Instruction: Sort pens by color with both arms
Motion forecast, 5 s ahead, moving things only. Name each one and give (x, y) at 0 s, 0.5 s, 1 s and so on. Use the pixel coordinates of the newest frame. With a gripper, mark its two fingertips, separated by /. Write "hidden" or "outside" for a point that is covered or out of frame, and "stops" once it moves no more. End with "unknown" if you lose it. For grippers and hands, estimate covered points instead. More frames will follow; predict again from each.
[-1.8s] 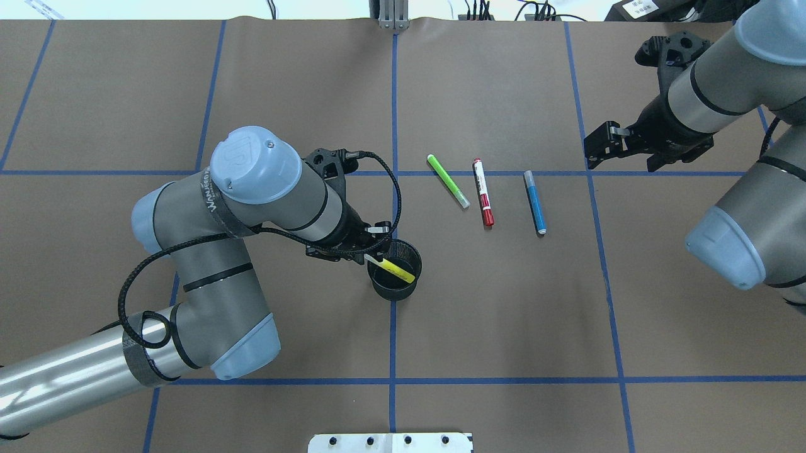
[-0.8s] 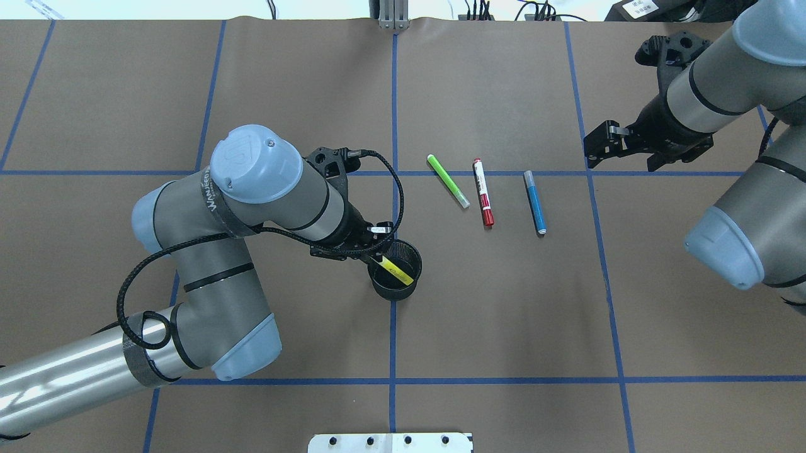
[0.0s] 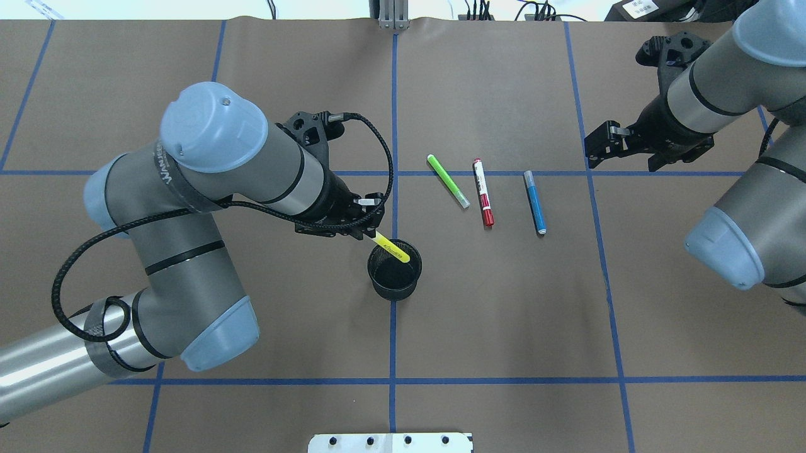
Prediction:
yellow highlighter pen: (385, 243) (378, 223) (372, 181) (367, 140) hidden (388, 136) hidden hidden hidden hidden hidden
robot's left gripper: (364, 235)/(373, 233) (354, 213)/(363, 211) (348, 176)/(358, 174) (341, 129)/(351, 126) (364, 135)/(374, 133) (390, 151)/(399, 149) (394, 167)/(403, 166) (409, 169)/(418, 168) (407, 171)/(439, 168) (410, 151)/(466, 146) (384, 93)/(441, 87)

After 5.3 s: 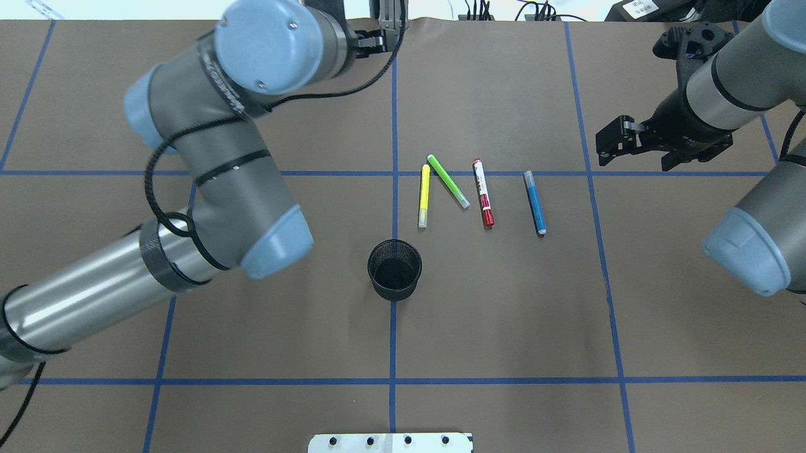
robot's left gripper: (319, 49)/(376, 44) (244, 22)/(300, 18) (181, 34)/(236, 31) (128, 60)/(180, 54) (79, 87)/(130, 80) (20, 100)/(72, 97) outside/(3, 103) outside outside outside outside
robot's right gripper: (602, 161)/(659, 165) (604, 162)/(662, 166) (601, 160)/(658, 167) (595, 167)/(653, 176) (582, 183)/(638, 197) (576, 204)/(634, 217) (575, 223)/(634, 231) (643, 188)/(705, 184) (750, 143)/outside outside outside

